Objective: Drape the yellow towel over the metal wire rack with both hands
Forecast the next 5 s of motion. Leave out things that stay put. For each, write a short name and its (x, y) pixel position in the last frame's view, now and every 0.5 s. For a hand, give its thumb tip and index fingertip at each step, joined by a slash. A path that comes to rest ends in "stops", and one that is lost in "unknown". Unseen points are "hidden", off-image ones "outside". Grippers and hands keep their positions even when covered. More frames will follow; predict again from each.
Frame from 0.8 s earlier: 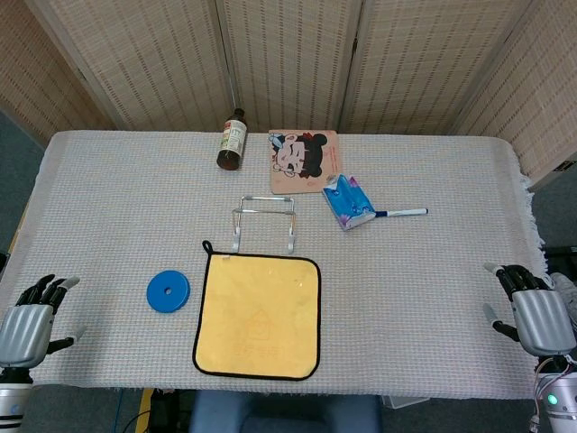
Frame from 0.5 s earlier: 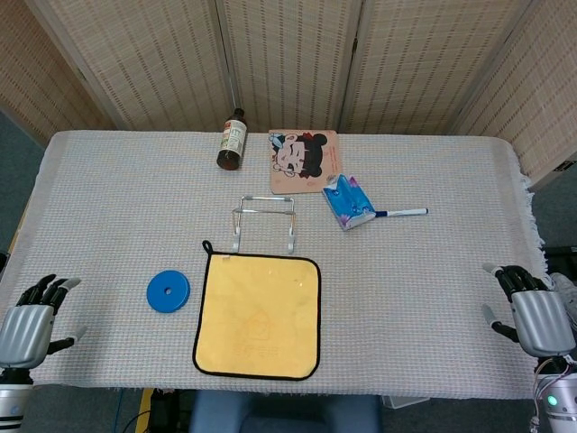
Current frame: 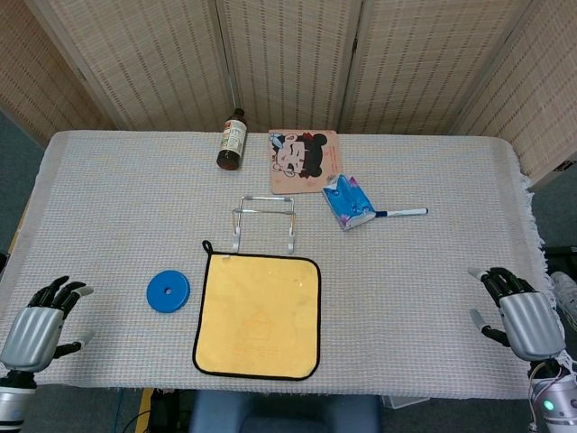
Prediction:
left robot hand: (94, 332)/(93, 290) (135, 353)/(143, 320) (173, 370)/(189, 345) (187, 370)/(204, 348) (195, 369)/(212, 348) (201, 367)/(215, 349) (205, 365)/(215, 350) (206, 362)/(213, 351) (203, 362)/(210, 350) stops
right robot hand: (472, 310)/(469, 270) (434, 327)/(423, 289) (403, 341)/(386, 305) (405, 340)/(388, 304) (409, 339)/(394, 303) (415, 337)/(400, 301) (395, 348)/(376, 314) (356, 366)/(333, 340) (323, 377)/(301, 364) (312, 374)/(291, 363) (302, 370)/(287, 360)

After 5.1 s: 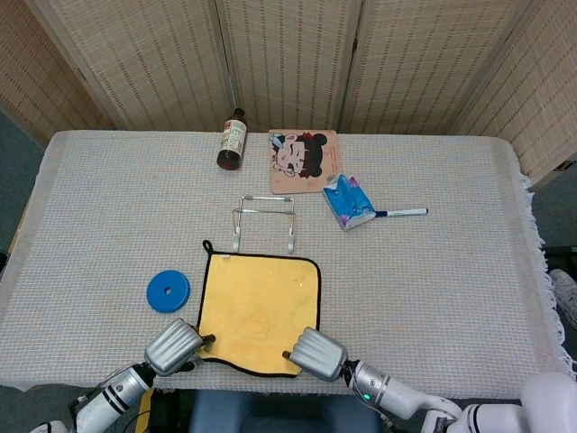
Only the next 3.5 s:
yellow towel with black backing: (259, 314) (263, 315) (263, 296) (263, 263) (262, 232) (260, 215) (260, 214) (262, 226)
left robot hand: (202, 360)/(208, 348) (212, 362)/(218, 350) (213, 317)/(218, 305) (213, 254)/(217, 240) (218, 199)/(219, 185) (216, 172)/(214, 158) (217, 168)/(216, 145) (222, 178)/(221, 125)
right robot hand: (299, 369)/(287, 360) (311, 362)/(304, 351) (316, 323)/(306, 313) (308, 266)/(302, 253) (303, 220)/(300, 206) (299, 196)/(295, 181) (300, 190)/(287, 166) (304, 193)/(272, 139)

